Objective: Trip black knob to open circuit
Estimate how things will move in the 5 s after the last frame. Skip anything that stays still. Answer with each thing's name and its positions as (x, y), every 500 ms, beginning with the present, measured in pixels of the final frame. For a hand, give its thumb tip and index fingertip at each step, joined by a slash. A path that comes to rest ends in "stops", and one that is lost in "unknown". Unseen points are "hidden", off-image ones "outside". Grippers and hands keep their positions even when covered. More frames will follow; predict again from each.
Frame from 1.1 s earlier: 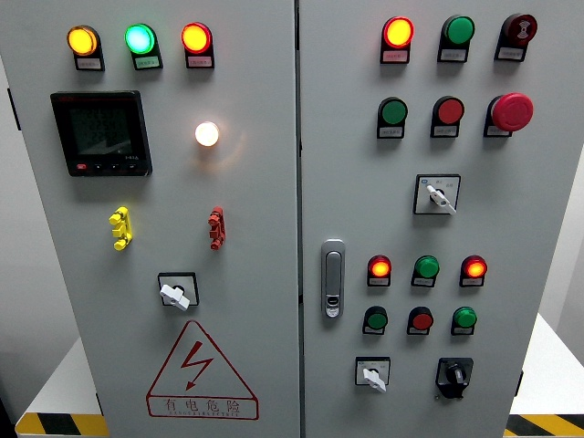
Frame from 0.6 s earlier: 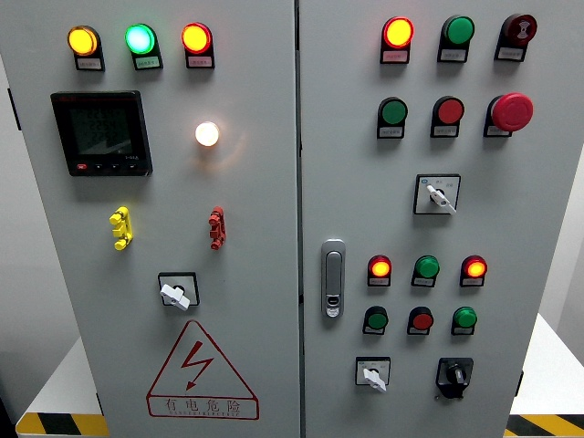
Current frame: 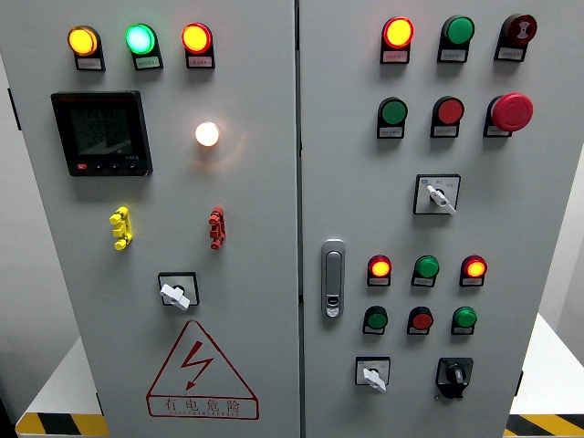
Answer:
right robot hand: outside outside outside outside outside outside (461, 433)/(469, 420) (457, 425)/(465, 398) (455, 421)/(463, 394) (453, 420)/(462, 392) (451, 419)/(460, 391)

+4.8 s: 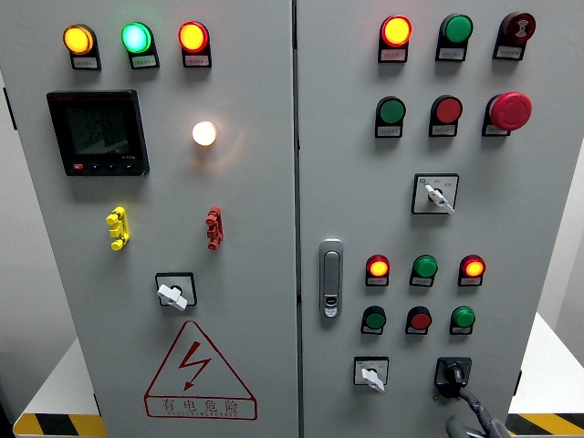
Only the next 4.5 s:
right robot hand: (452, 420)/(461, 391) (449, 419)/(458, 391) (445, 421)/(454, 392) (443, 421)/(453, 392) (442, 422)/(450, 393) (442, 421)/(449, 392) (447, 421)/(454, 394) (452, 420)/(458, 393) (458, 419)/(464, 391) (464, 425)/(469, 397)

